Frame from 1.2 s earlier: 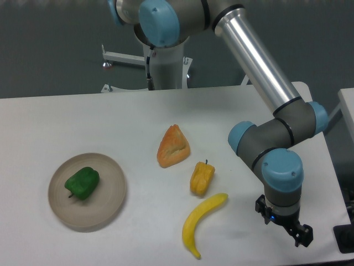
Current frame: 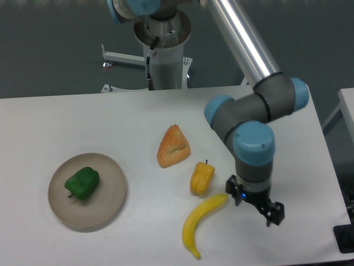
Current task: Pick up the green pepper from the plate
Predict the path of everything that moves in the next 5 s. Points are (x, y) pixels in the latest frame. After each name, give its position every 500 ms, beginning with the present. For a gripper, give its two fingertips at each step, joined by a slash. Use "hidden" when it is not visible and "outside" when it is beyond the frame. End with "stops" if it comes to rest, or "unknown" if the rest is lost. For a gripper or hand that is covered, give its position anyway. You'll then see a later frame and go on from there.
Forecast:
green bell pepper: (82, 183) (82, 183) (82, 183) (82, 183) (82, 183) (82, 183) (82, 183) (82, 183) (85, 184) (126, 180) (154, 177)
gripper: (271, 223)/(242, 204) (222, 194)/(192, 181) (161, 178)/(130, 170) (132, 177)/(103, 169) (109, 177)/(82, 165) (104, 179)/(78, 166) (101, 181)/(75, 168) (96, 181)/(77, 171) (90, 180)/(81, 175) (115, 178)/(106, 173) (190, 171)/(179, 165)

